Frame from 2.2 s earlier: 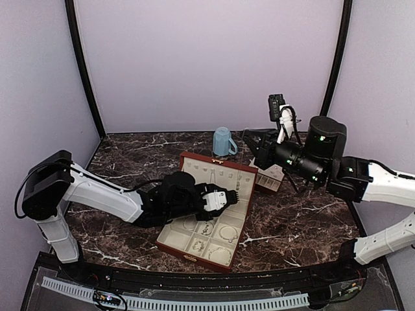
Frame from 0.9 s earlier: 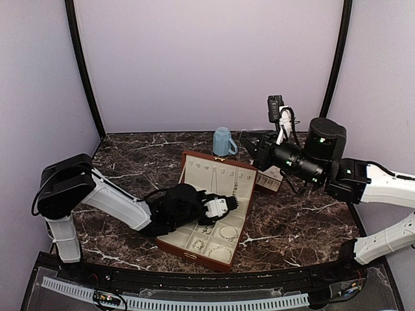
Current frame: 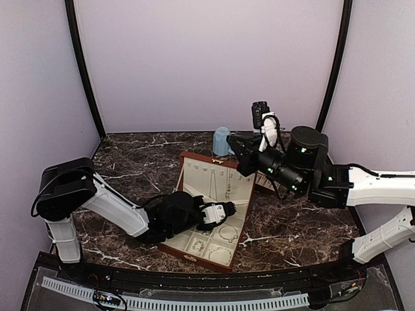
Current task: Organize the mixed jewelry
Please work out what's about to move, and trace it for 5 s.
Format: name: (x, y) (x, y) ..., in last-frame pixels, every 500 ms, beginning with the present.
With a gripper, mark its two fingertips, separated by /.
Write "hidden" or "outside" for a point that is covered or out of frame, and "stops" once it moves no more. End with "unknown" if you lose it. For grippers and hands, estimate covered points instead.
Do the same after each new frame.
thin chain necklace with pendant: (229, 173) (228, 175) (227, 178) (229, 179) (228, 182) (223, 186) (221, 187) (219, 188) stops
robot's right gripper: (228, 138)/(228, 138) (230, 137)/(230, 137) (228, 145)/(229, 145) (230, 146)/(231, 146) (228, 151)/(229, 151) (223, 161)/(224, 161) (218, 171)/(218, 171) (214, 169)/(214, 169) (210, 167)/(211, 167) (210, 175)/(211, 174) (213, 175)/(213, 175)

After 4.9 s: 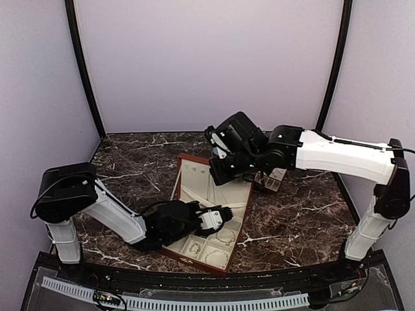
robot's left gripper: (220, 207)/(221, 208) (220, 207)/(221, 208) (220, 207)/(221, 208) (220, 208)/(221, 208) (220, 207)/(221, 209) (217, 209)/(220, 217) (218, 216)/(222, 223) (219, 216)/(222, 223) (220, 217)/(224, 224) stops
robot's right gripper: (212, 172)/(213, 171) (217, 179)/(217, 178) (217, 177)/(217, 177) (215, 178)/(215, 178) (216, 178)/(217, 178) (220, 177)/(221, 177) (218, 177)/(218, 177) (216, 177)/(216, 177) (217, 175)/(218, 175) (224, 177)/(224, 177) (216, 175)/(216, 175)

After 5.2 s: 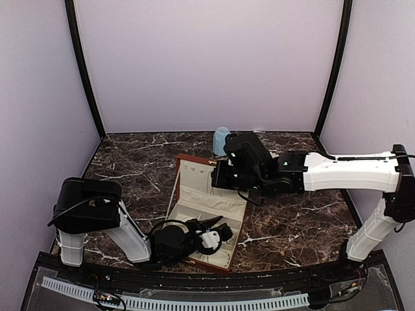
robot's left gripper: (222, 217)/(226, 224) (222, 217)/(226, 224) (222, 216)/(226, 223) (221, 216)/(225, 222) (221, 215)/(225, 222) (220, 217)/(224, 224) (223, 223)/(227, 230) stops

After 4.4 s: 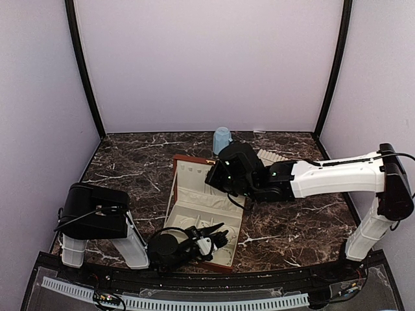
robot's right gripper: (210, 173)/(210, 174) (211, 173)/(211, 173) (212, 172)/(213, 173) (212, 174)/(212, 174) (212, 174)/(212, 174) (212, 173)/(213, 175) (215, 174)/(216, 176) (218, 176)/(218, 176) (219, 176)/(220, 177) (218, 177)/(219, 178) (216, 175)/(216, 175)

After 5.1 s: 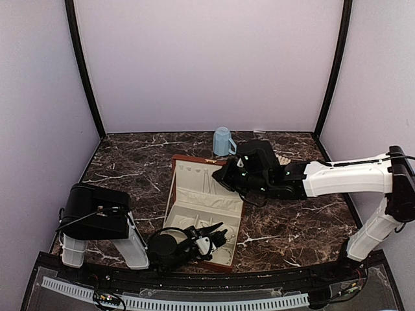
robot's left gripper: (223, 225)/(227, 232) (223, 225)/(227, 231) (223, 225)/(227, 231) (223, 225)/(227, 231) (223, 225)/(227, 231) (223, 225)/(227, 231) (221, 223)/(227, 231) (229, 219)/(236, 231) (224, 195)/(237, 213) (186, 164)/(202, 176) (157, 161)/(171, 165)
robot's right gripper: (215, 174)/(215, 174) (209, 171)/(209, 171) (211, 170)/(211, 170) (215, 169)/(215, 170) (216, 171)/(217, 171) (215, 169)/(219, 173) (218, 171)/(224, 177) (228, 177)/(237, 181) (265, 164)/(275, 168) (284, 181)/(294, 184) (275, 185)/(284, 187)

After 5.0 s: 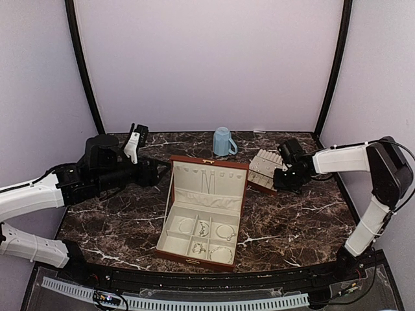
ring and earring tray: (267, 172) (267, 172) (268, 173) (275, 179) (284, 182) (285, 173) (285, 159) (260, 164) (233, 172) (205, 179) (192, 209)
robot's left gripper: (156, 162)/(171, 166) (154, 167)/(167, 169) (152, 170)/(166, 171) (150, 169)/(164, 170) (149, 168)/(163, 170) (149, 170)/(163, 172) (151, 172)/(164, 174) (150, 172)/(164, 174) (149, 172)/(162, 174) (135, 169)/(149, 170) (123, 170)/(138, 171)
robot's right gripper: (275, 185)/(284, 186) (279, 185)/(283, 186) (283, 184)/(284, 184) (294, 189)/(296, 189) (304, 195)/(305, 195) (307, 187)/(308, 188) (309, 170)/(310, 170) (295, 161)/(296, 161) (268, 161)/(270, 160) (242, 169)/(243, 168) (226, 195)/(227, 194)

